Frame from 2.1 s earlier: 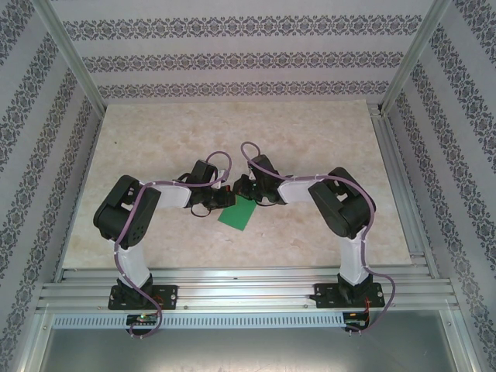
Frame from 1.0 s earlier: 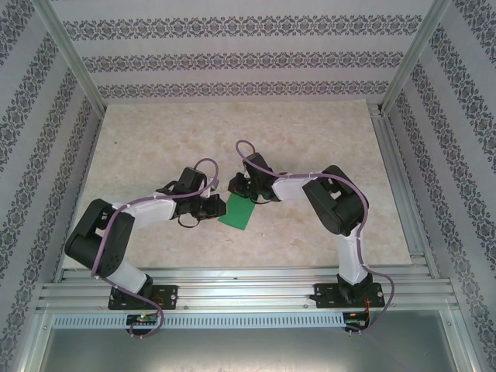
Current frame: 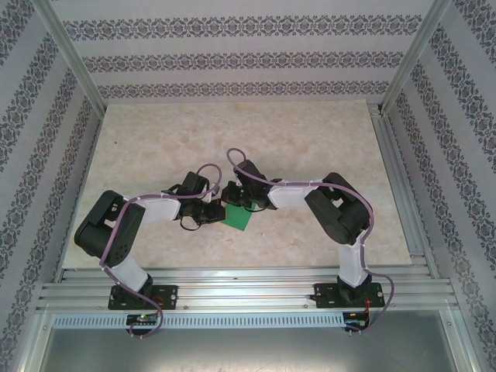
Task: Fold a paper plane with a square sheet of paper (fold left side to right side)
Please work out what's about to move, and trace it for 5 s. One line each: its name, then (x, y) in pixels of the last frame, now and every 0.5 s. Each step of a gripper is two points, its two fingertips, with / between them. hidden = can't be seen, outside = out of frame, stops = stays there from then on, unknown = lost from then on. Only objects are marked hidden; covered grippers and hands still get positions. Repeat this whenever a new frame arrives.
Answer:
robot's left gripper: (225, 218)/(225, 218) (225, 218)/(225, 218) (225, 218)/(225, 218) (225, 218)/(225, 218) (225, 218)/(225, 218) (224, 218)/(224, 218) (214, 199)/(227, 196) (215, 213)/(224, 210) (224, 220)/(230, 218) (221, 223)/(227, 222) (213, 220)/(221, 218)
robot's right gripper: (223, 198)/(223, 198) (225, 199)/(225, 199) (231, 190)/(231, 190) (234, 185)/(235, 185) (240, 175)/(240, 175) (253, 165)/(258, 166) (271, 187)/(280, 191) (260, 209)/(268, 213) (258, 214)/(265, 218) (251, 215)/(258, 219) (242, 212)/(249, 217)

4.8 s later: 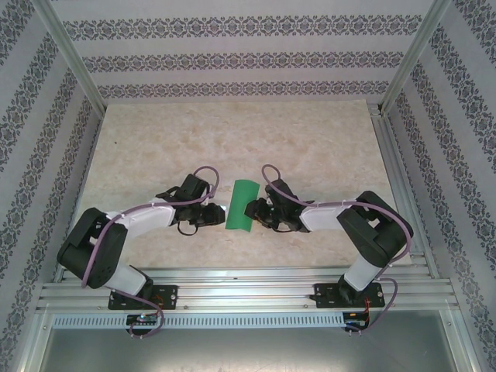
green folded paper: (243, 205) (239, 200) (238, 204) (238, 204) (238, 204) (238, 204) (238, 204) (238, 204) (235, 205) stops
robot's right gripper: (245, 214)/(252, 218) (237, 206)/(244, 211) (241, 205)/(249, 209) (243, 206)/(251, 210) (242, 211)/(250, 216) (241, 211)/(249, 216) (245, 198)/(254, 203) (244, 195)/(254, 199) (238, 198)/(248, 202) (237, 202)/(247, 205) (239, 203)/(250, 207)

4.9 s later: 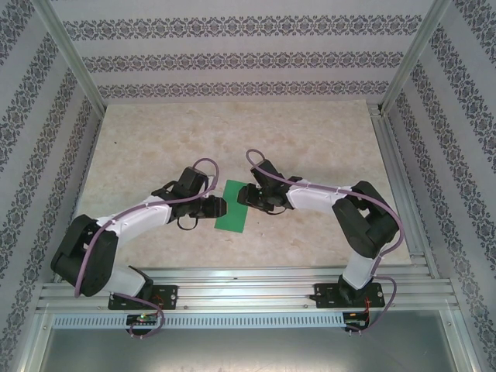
robot's left gripper: (217, 211)/(225, 210) (218, 220)/(222, 219) (221, 221)/(224, 220) (221, 220)/(225, 220) (221, 220)/(225, 220) (216, 209)/(226, 210) (226, 220)/(238, 228) (231, 217)/(245, 227) (237, 215)/(240, 217) (239, 218)/(239, 218) (225, 213)/(226, 213)
robot's right gripper: (240, 201)/(250, 204) (238, 208)/(248, 211) (234, 207)/(244, 211) (233, 198)/(243, 203) (236, 201)/(241, 204) (240, 205)/(240, 205) (238, 203)/(238, 203) (238, 203)/(238, 203) (238, 203)/(238, 203) (238, 199)/(245, 202) (259, 191)/(265, 194)

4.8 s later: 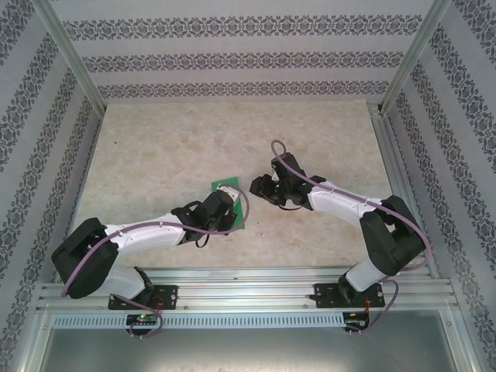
robot's left gripper: (229, 214)/(229, 214) (223, 210)/(223, 210) (222, 211)/(222, 211) (220, 209)/(221, 210) stops
robot's right gripper: (251, 191)/(259, 195) (260, 206)/(263, 208) (239, 214)/(239, 214) (235, 220)/(235, 220) (236, 221)/(236, 221) (235, 221)/(235, 221) (235, 221)/(235, 221) (234, 221)/(235, 221) (236, 199)/(237, 199) (227, 199)/(227, 199) (229, 203)/(229, 203)

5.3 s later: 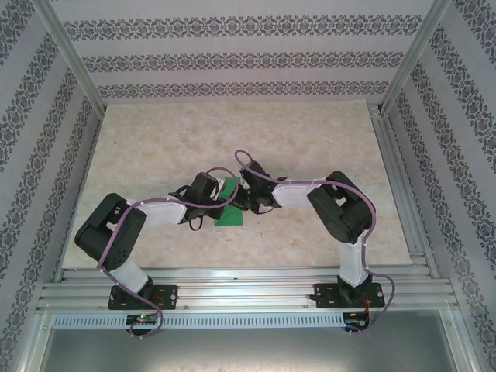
robot's left gripper: (221, 207)/(221, 207) (214, 203)/(222, 205) (222, 213)/(225, 213) (224, 213)/(227, 213) (223, 218)/(225, 218) stops
robot's right gripper: (230, 205)/(230, 205) (229, 205)/(229, 205) (229, 205)/(229, 205) (229, 205)/(229, 205) (229, 205)/(229, 205) (229, 205)/(229, 205) (229, 205)/(229, 205) (234, 191)/(234, 191) (228, 204)/(228, 204) (225, 210)/(225, 210) (237, 199)/(237, 199)

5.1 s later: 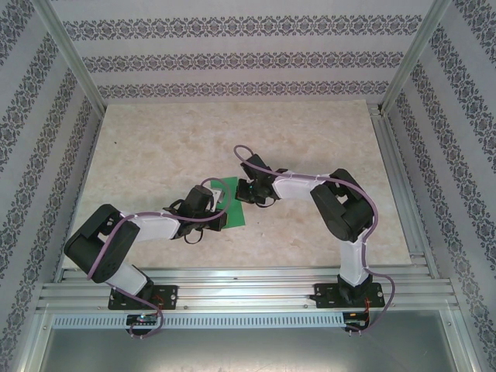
green folded paper: (228, 202) (228, 202) (228, 203) (229, 202) (231, 201) (234, 200) stops
robot's right gripper: (239, 198)/(239, 198) (237, 197)/(237, 197) (226, 208)/(226, 208) (226, 210)/(226, 210) (229, 207)/(229, 207) (234, 202)/(234, 202) (241, 197)/(241, 197) (259, 188)/(259, 188) (238, 200)/(238, 200) stops

